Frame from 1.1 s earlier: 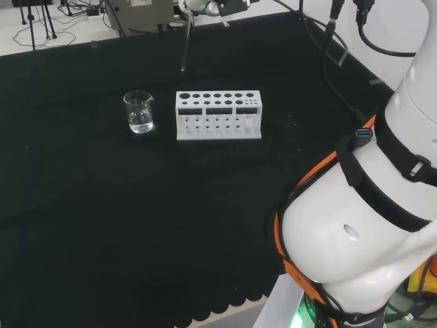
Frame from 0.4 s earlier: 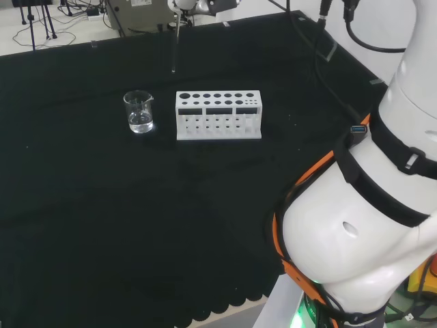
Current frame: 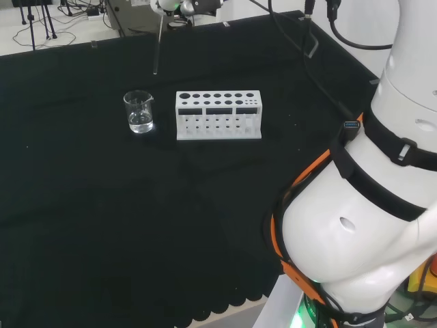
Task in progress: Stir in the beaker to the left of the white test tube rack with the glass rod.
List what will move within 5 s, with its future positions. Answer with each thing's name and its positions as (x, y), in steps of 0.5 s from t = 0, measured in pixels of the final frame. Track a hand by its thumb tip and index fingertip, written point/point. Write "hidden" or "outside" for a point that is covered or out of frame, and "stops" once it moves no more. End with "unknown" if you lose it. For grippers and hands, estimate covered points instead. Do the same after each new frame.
glass rod: (159, 41) (146, 49) (136, 66) (141, 76) (147, 86) (139, 91) (136, 93) (142, 92) (148, 90) (139, 93) (135, 88)
white robot hand: (165, 11)/(160, 14) (152, 18)/(147, 20) (143, 35)/(138, 38) (147, 46)/(142, 49) (152, 57)/(147, 60) (143, 63)/(139, 66) (141, 65)/(136, 68) (147, 63)/(142, 67) (153, 61)/(148, 65) (142, 64)/(138, 68) (138, 59)/(134, 63)

